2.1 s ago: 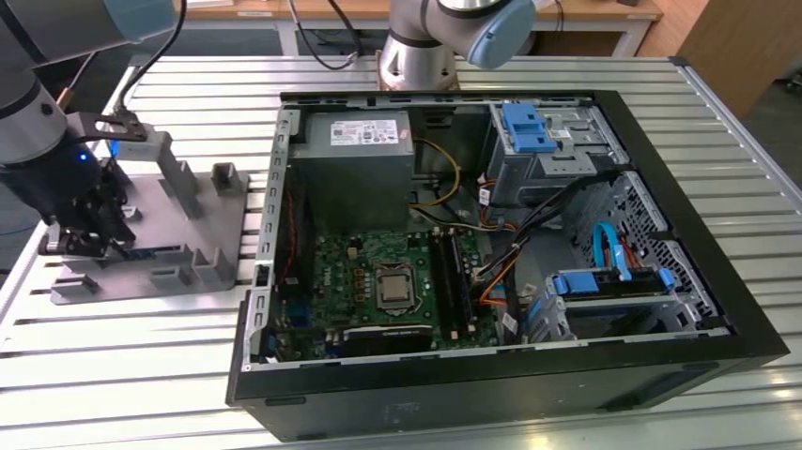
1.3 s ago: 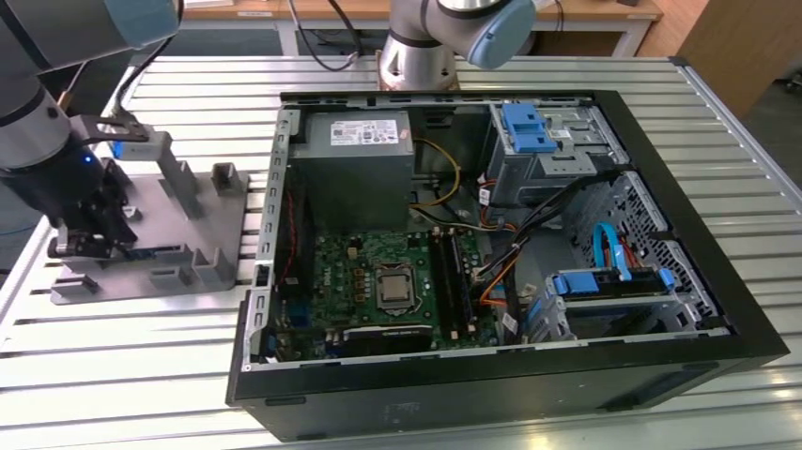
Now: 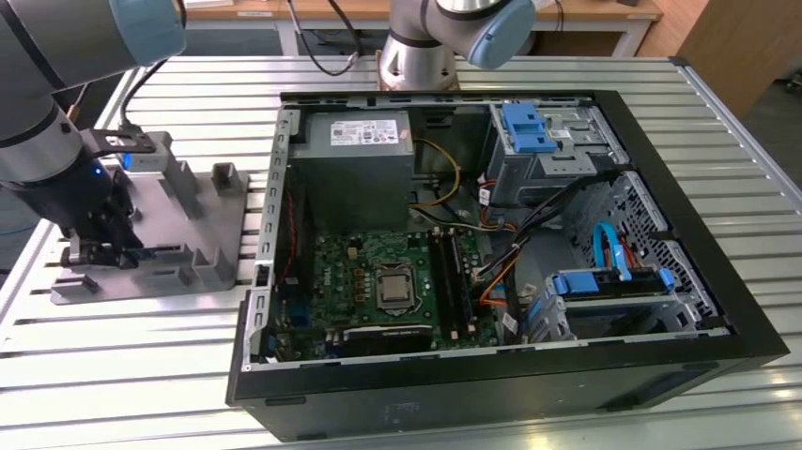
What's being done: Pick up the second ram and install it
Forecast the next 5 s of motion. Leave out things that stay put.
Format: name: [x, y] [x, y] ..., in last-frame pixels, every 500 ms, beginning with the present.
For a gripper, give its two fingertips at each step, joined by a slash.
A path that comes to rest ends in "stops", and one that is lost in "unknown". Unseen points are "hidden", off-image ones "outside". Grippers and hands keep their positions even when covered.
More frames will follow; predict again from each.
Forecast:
RAM stick: [129, 257] [129, 257] [129, 257] [129, 257] [129, 257] [128, 256] [126, 254] [123, 250] [121, 246] [118, 243] [116, 239]
gripper: [139, 253]/[134, 270] [139, 253]/[134, 270] [137, 260]/[136, 263] [137, 260]/[136, 263] [137, 260]/[136, 263] [137, 260]/[136, 263] [135, 258]/[134, 261] [130, 253]/[130, 255] [127, 249]/[127, 252] [125, 245]/[124, 248] [122, 242]/[122, 245]

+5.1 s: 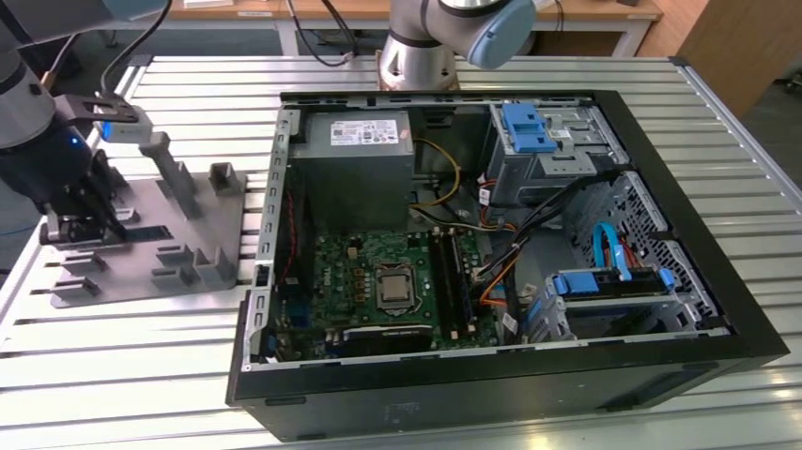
RAM stick: [115, 239] [113, 236] [111, 234] [108, 230] [106, 227] [103, 224] [100, 221] [97, 218] [95, 215] [93, 211] [90, 208]
gripper: [122, 242]/[121, 244] [120, 239]/[120, 242] [118, 237]/[118, 239] [116, 234]/[116, 237] [114, 232]/[114, 234] [112, 229]/[111, 231] [110, 225]/[109, 228] [107, 222]/[106, 225] [105, 219]/[104, 222] [103, 216]/[102, 219] [100, 213]/[99, 215]

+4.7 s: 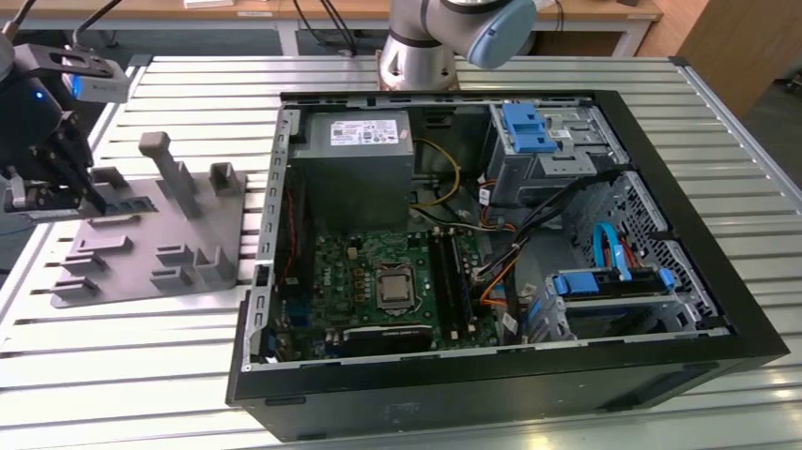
RAM stick: [92, 210] [88, 207] [85, 203] [82, 198] [79, 194] [75, 189] [71, 184] [66, 177] [61, 170] [55, 163] [49, 156]
gripper: [102, 215]/[101, 217] [99, 211]/[98, 214] [97, 208]/[96, 211] [94, 204]/[93, 207] [90, 199]/[89, 202] [86, 193]/[85, 196] [82, 187]/[81, 190] [77, 181]/[76, 184] [72, 175]/[71, 178] [67, 168]/[66, 171] [61, 160]/[60, 163]

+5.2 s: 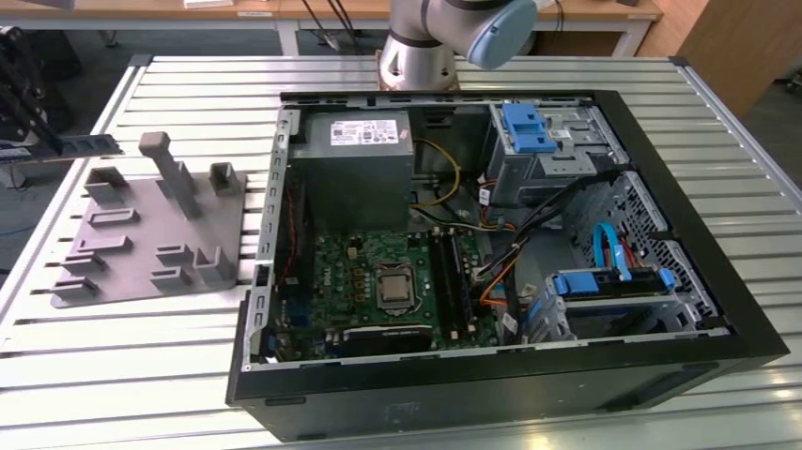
RAM stick: [46, 153] [40, 143] [33, 134] [30, 129] [32, 128] [34, 127] [36, 127] [40, 126] [53, 126] [65, 125] [78, 125]
gripper: [58, 157]/[57, 159] [51, 147]/[50, 150] [44, 139]/[43, 142] [39, 132]/[38, 136] [38, 132]/[37, 135] [39, 132]/[37, 135] [46, 132]/[45, 135] [57, 131]/[56, 134] [70, 131]/[69, 134] [82, 131]/[81, 134] [95, 130]/[94, 133]

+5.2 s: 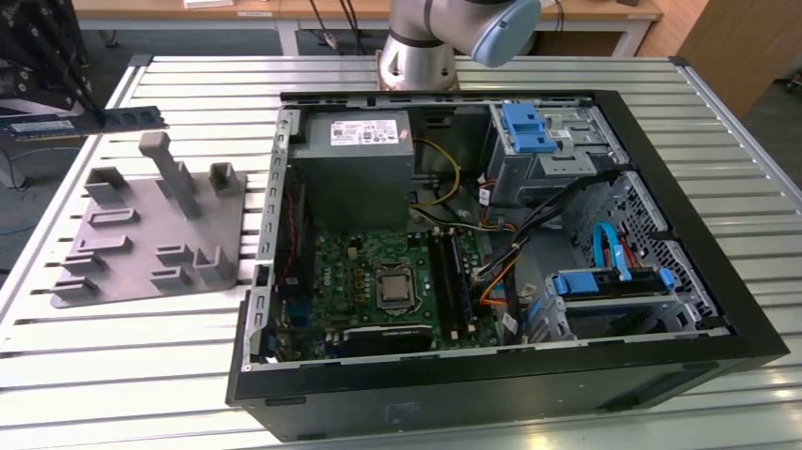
RAM stick: [83, 125] [95, 124] [107, 124] [120, 124] [131, 123] [145, 122] [156, 122] [167, 122] [180, 122] [193, 122] [207, 121]
gripper: [100, 130]/[99, 133] [113, 130]/[112, 133] [124, 130]/[123, 133] [135, 129]/[135, 132] [146, 129]/[146, 132] [158, 129]/[158, 132] [169, 128]/[169, 131] [182, 128]/[181, 131] [195, 128]/[195, 131] [207, 127]/[207, 130] [218, 127]/[218, 130]

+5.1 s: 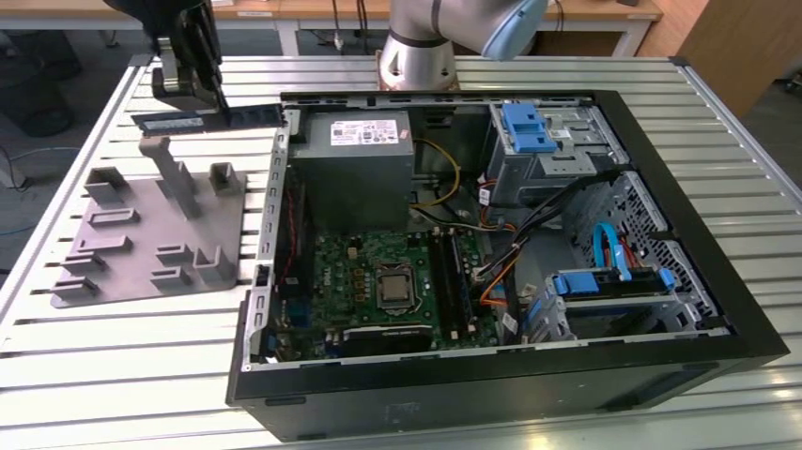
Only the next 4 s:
RAM stick: [209, 121] [218, 121] [228, 121] [241, 121] [254, 120] [265, 120] [276, 120] [286, 120] [297, 120]
gripper: [221, 127]/[220, 130] [231, 127]/[231, 130] [243, 126]/[243, 129] [253, 126]/[253, 129] [268, 126]/[268, 129] [279, 126]/[279, 128] [290, 125]/[290, 128] [300, 125]/[300, 128] [310, 125]/[310, 128]

